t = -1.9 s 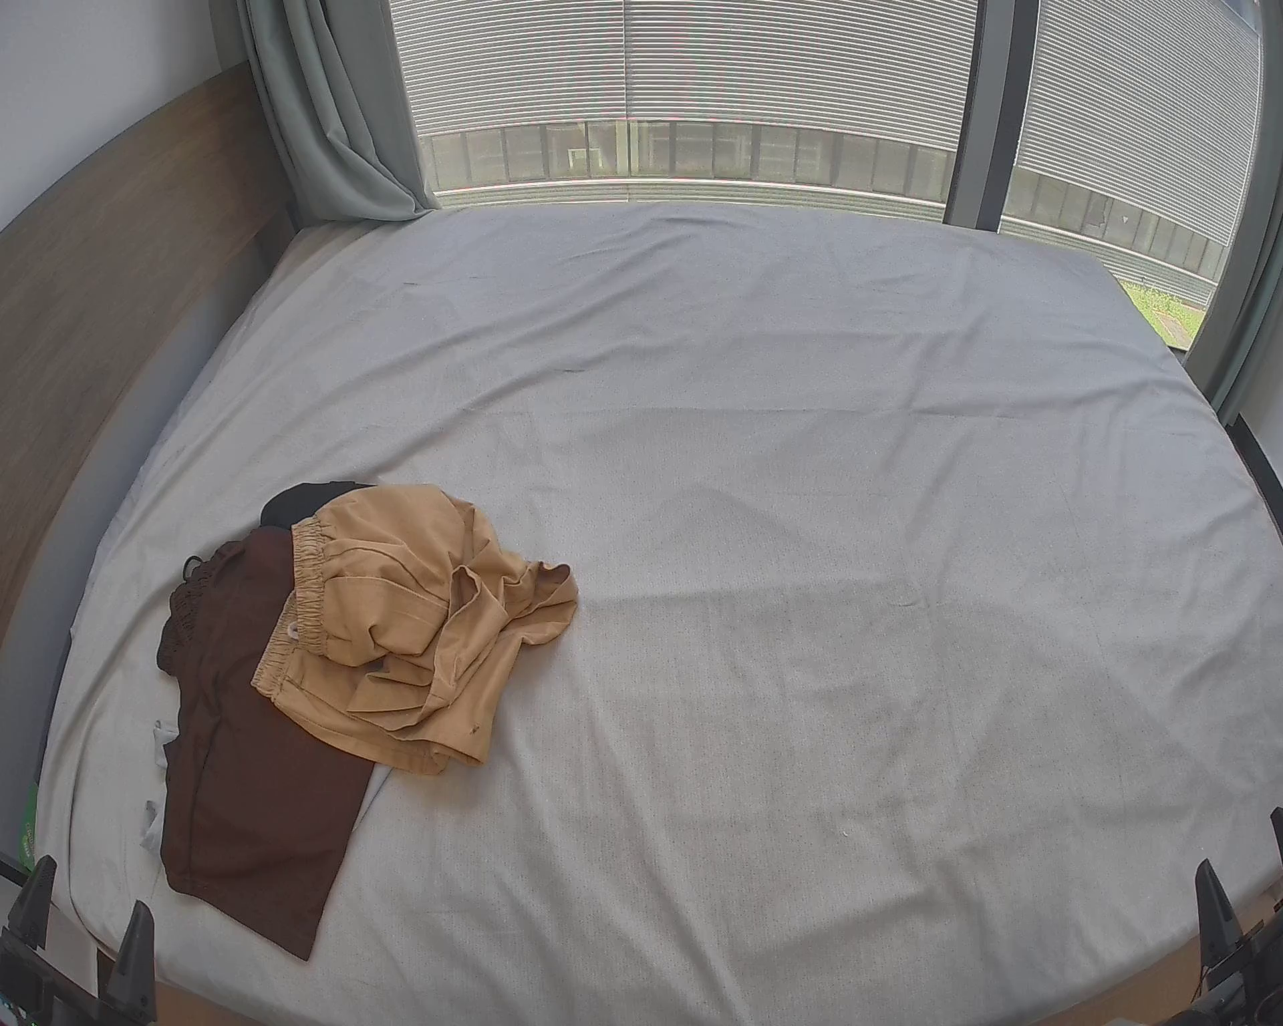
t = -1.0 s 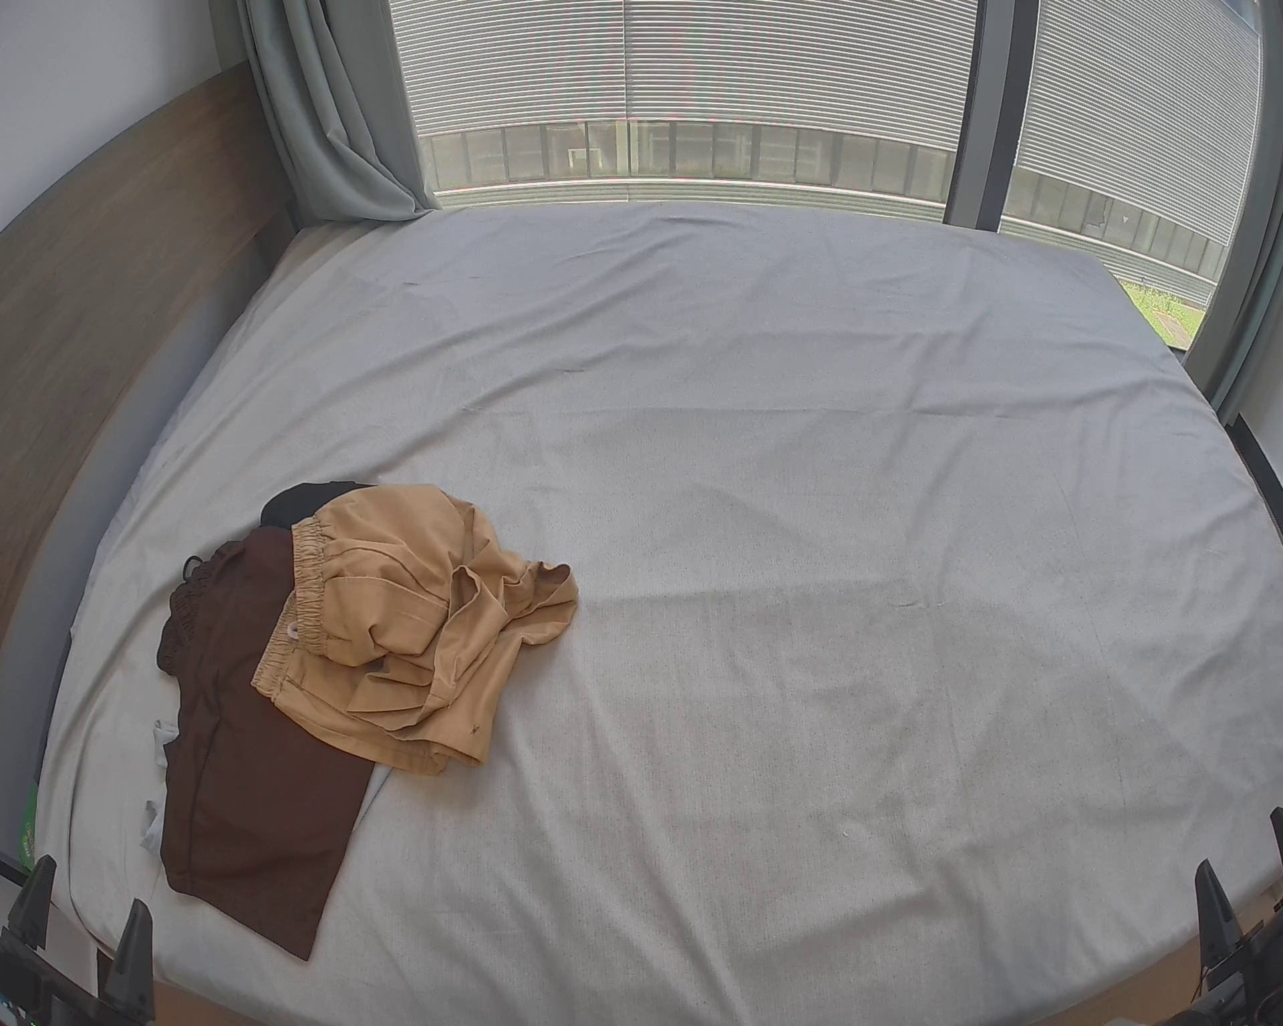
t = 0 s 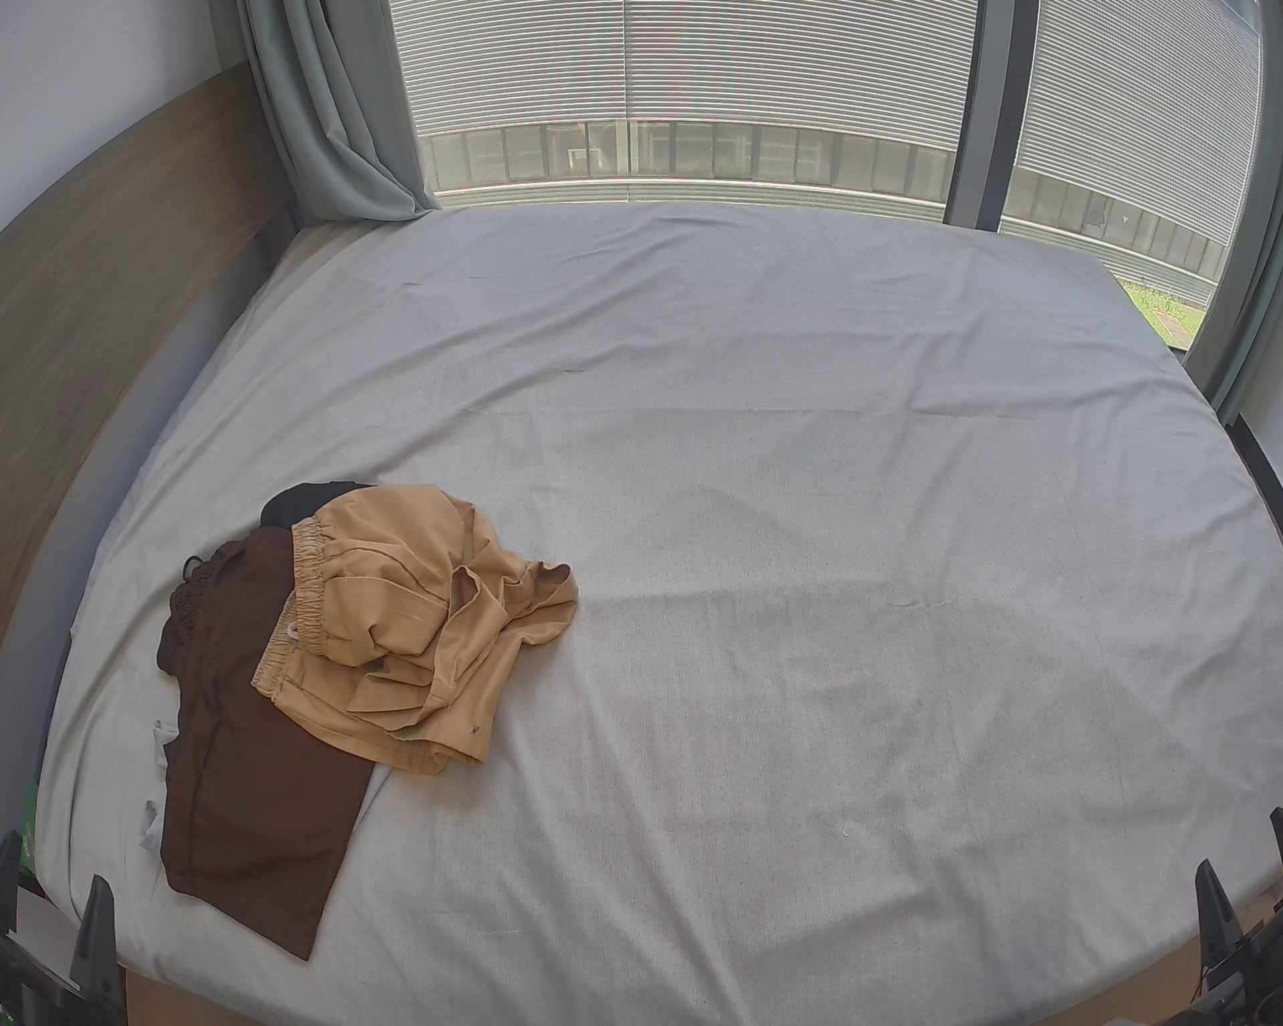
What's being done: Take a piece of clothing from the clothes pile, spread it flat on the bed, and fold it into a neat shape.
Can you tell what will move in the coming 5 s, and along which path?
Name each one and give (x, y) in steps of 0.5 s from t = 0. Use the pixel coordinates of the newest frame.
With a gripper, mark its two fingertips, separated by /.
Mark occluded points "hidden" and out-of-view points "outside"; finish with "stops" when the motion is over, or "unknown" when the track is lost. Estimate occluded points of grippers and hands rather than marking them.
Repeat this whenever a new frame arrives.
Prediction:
robot's left gripper: (21, 834)/(101, 879) (24, 819)/(105, 868) (31, 764)/(92, 798) (73, 723)/(125, 739) (120, 649)/(168, 654) (152, 610)/(207, 595) (182, 600)/(235, 579) (202, 593)/(256, 565) (224, 579)/(279, 549) (246, 583)/(300, 552) (267, 591)/(321, 561)

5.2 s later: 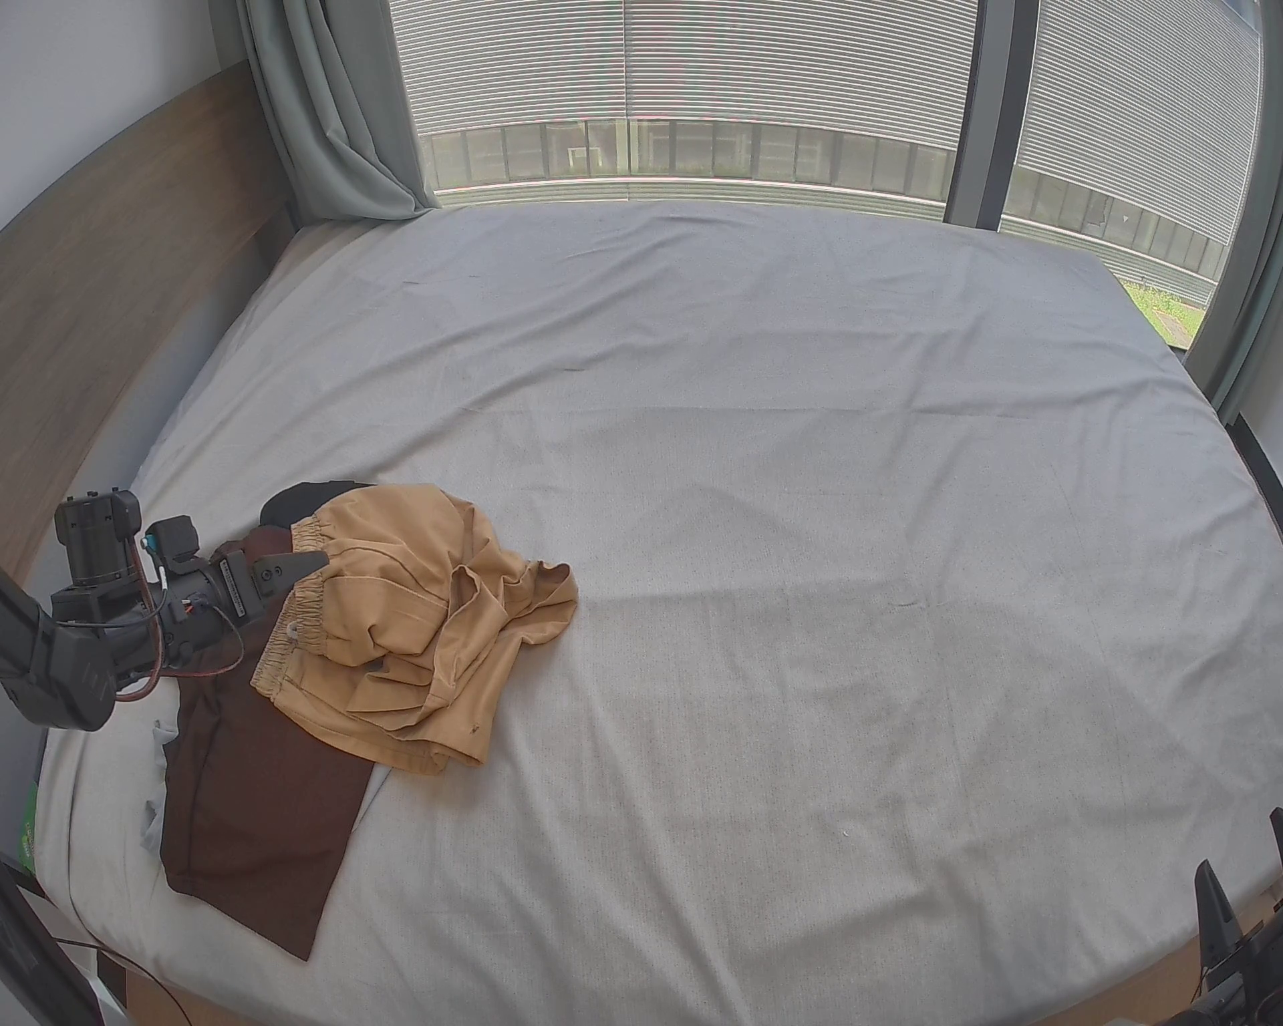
robot's left gripper: (272, 591)/(326, 562) (294, 582)/(342, 551) (303, 581)/(349, 553) (330, 579)/(376, 555) (341, 583)/(388, 562) (360, 580)/(362, 579) (344, 574)/(347, 572) (329, 573)/(331, 572) (311, 552)/(313, 550) (318, 574)/(320, 573) (312, 572)/(314, 571)

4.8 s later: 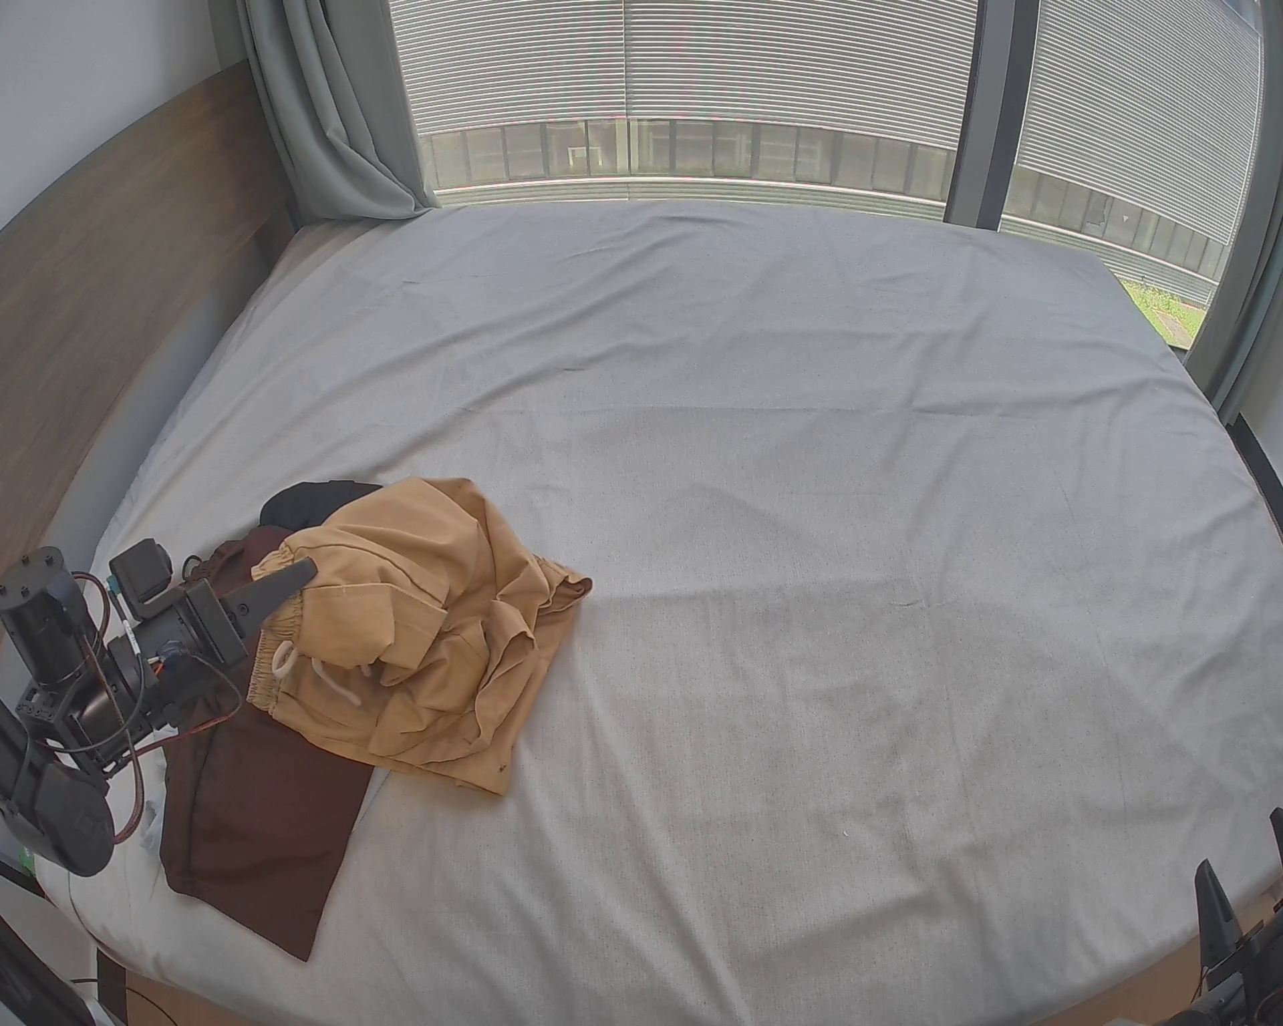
tan shorts: (409, 631) (412, 632) (418, 633) (422, 631) (438, 628) (494, 623) (553, 626) (612, 635) (664, 653) (716, 671) (801, 703)
robot's left gripper: (311, 571)/(313, 570) (315, 563)/(317, 561) (340, 539)/(342, 536) (357, 512)/(360, 509) (376, 483)/(379, 479) (438, 427)/(442, 421) (534, 393)/(538, 387) (645, 435)/(651, 430) (735, 473)/(741, 469) (854, 521)/(861, 517) (972, 577)/(980, 574)

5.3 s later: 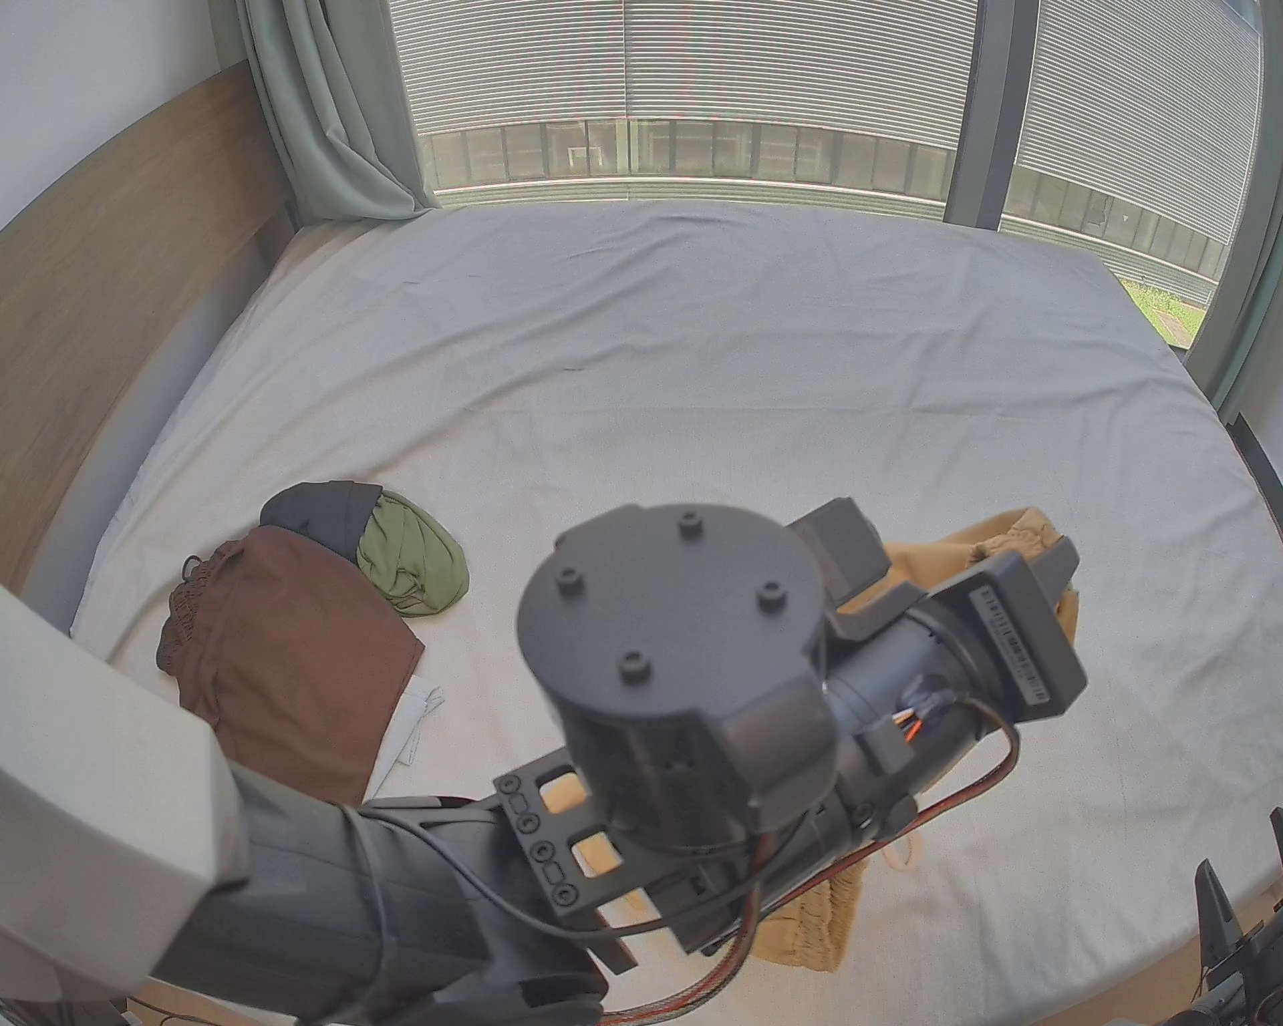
tan shorts: (852, 721) (875, 701) (898, 681) (793, 699) (720, 725) (685, 734) (675, 741) (670, 747) stops
robot's left gripper: (1062, 553)/(1070, 549) (1164, 321)/(1171, 313) (1033, 387)/(1040, 379) (828, 470)/(833, 463) (691, 506)/(694, 501) (571, 518)/(573, 513) (527, 562)/(531, 559) (491, 567)/(494, 565) (481, 568)/(484, 565) stops
robot's right gripper: (1205, 861)/(1275, 811) (1205, 861)/(1275, 811) (1205, 861)/(1275, 811) (1205, 861)/(1275, 811) (1205, 861)/(1275, 811) (1205, 861)/(1275, 811) (1205, 862)/(1275, 811) (1205, 862)/(1275, 811) (1205, 861)/(1275, 811) (1231, 838)/outside (1281, 711)/outside

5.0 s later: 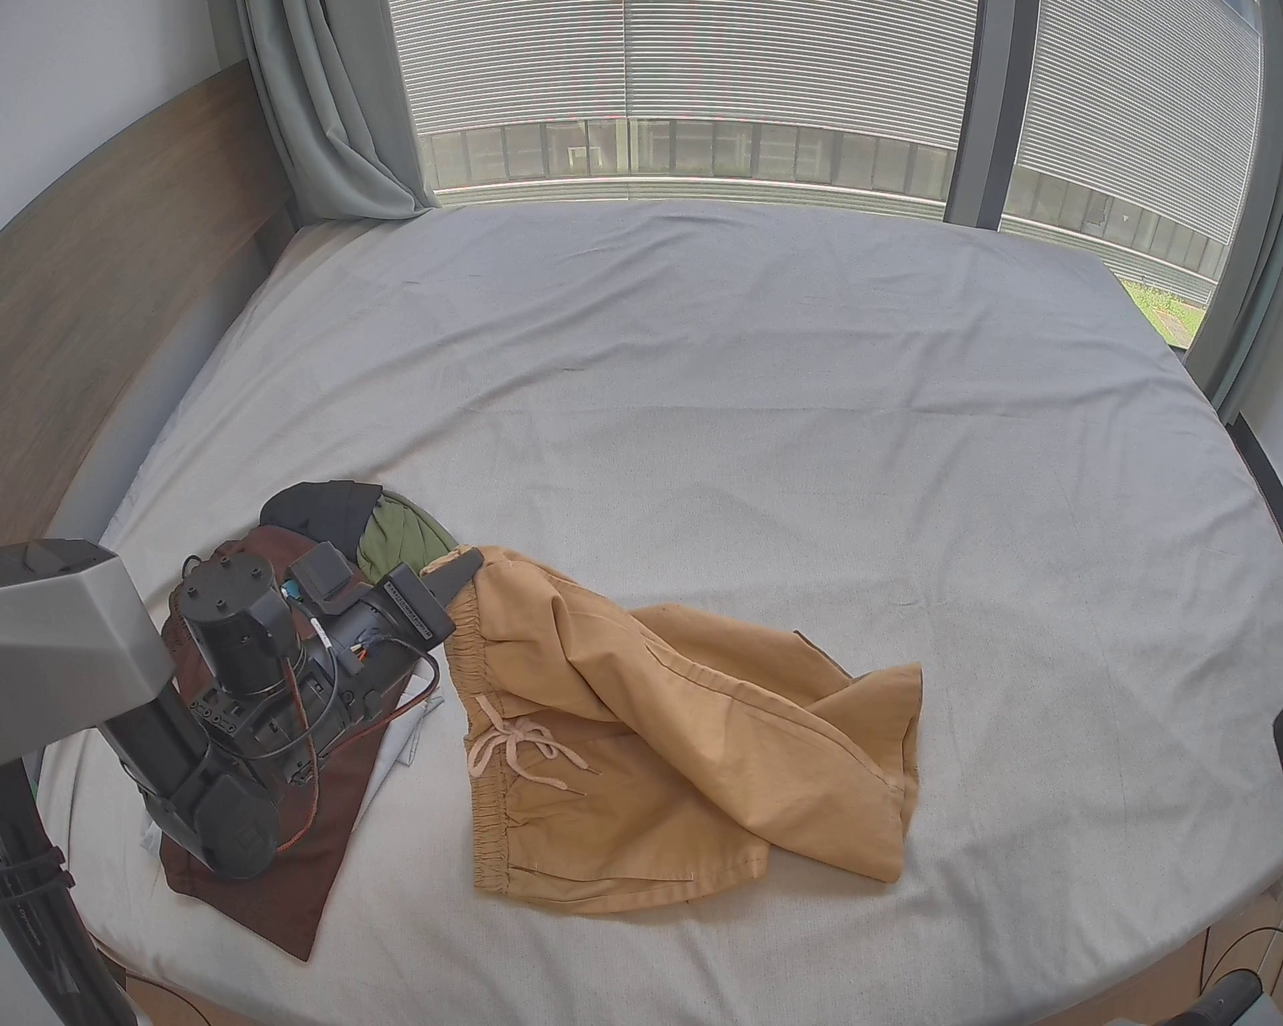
robot's left gripper: (475, 562)/(478, 559) (467, 566)/(470, 564) (470, 577)/(474, 576) (475, 590)/(479, 589) (475, 600)/(479, 599) (465, 628)/(469, 628) (460, 635)/(464, 635) stops
robot's right gripper: (1281, 711)/outside (1209, 670)/(1257, 642) (1131, 659)/(1167, 637) (1042, 667)/(1083, 645) (986, 663)/(1030, 657) (935, 690)/(987, 690) (902, 731)/(958, 732) (880, 759)/(939, 760) (866, 774)/(924, 775) (850, 788)/(908, 790) (838, 783)/(892, 791)

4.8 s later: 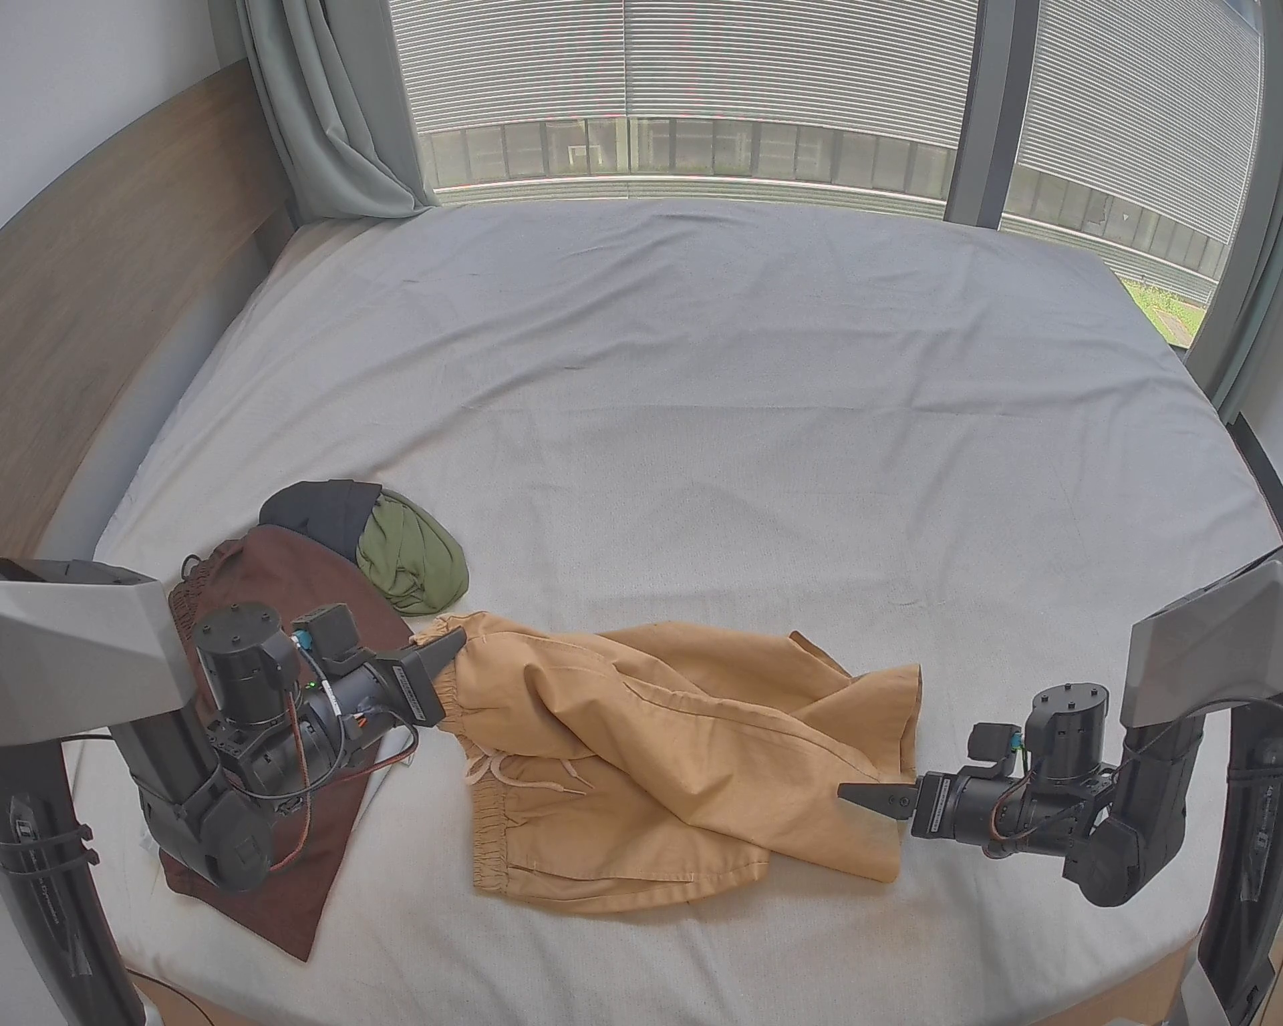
robot's left gripper: (459, 637)/(463, 637) (459, 636)/(463, 636) (459, 635)/(463, 635) (460, 634)/(464, 634) (455, 631)/(459, 631) (455, 633)/(459, 633) (454, 631)/(458, 630) (454, 630)/(458, 630) (455, 630)/(459, 630) (455, 625)/(460, 625) (463, 592)/(467, 592)
robot's right gripper: (842, 786)/(898, 791) (836, 780)/(888, 793) (843, 738)/(891, 755) (857, 738)/(886, 749) (910, 719)/(911, 720) (910, 722)/(912, 723) (856, 737)/(887, 749) (837, 741)/(870, 752) (852, 748)/(853, 748) (862, 718)/(863, 719) (871, 682)/(872, 682)

